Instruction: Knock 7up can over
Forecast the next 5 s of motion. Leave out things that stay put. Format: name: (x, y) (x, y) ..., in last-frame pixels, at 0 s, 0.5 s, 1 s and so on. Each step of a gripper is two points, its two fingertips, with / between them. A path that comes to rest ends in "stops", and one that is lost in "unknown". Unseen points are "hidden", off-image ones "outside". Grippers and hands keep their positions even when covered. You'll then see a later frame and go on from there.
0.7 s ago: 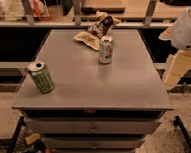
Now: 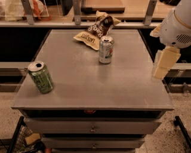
silver 7up can: (106, 50) (106, 50) (106, 50) (106, 50) (106, 50) (106, 50) (106, 50) (106, 50) (105, 50) (110, 48) (113, 43)
robot gripper: (155, 80)/(150, 35) (145, 76)/(143, 34) (136, 71)/(136, 32) (126, 67)/(127, 31) (116, 65)/(118, 33) (110, 64)/(113, 36) (105, 63)/(109, 39) (101, 61)/(105, 42) (99, 57)/(102, 46) (105, 55)/(106, 44) (109, 53)/(109, 42)

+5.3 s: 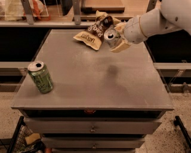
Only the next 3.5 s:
silver 7up can: (114, 40) (107, 45) (100, 51) (96, 58) (92, 66) (90, 70) (88, 73) (86, 75)
robot gripper: (112, 51)/(110, 40) (108, 55)/(102, 46) (105, 60)/(94, 52) (102, 66)/(89, 60) (98, 71)/(84, 67) (97, 74)/(82, 71) (95, 76)/(80, 72) (106, 76)/(69, 66)

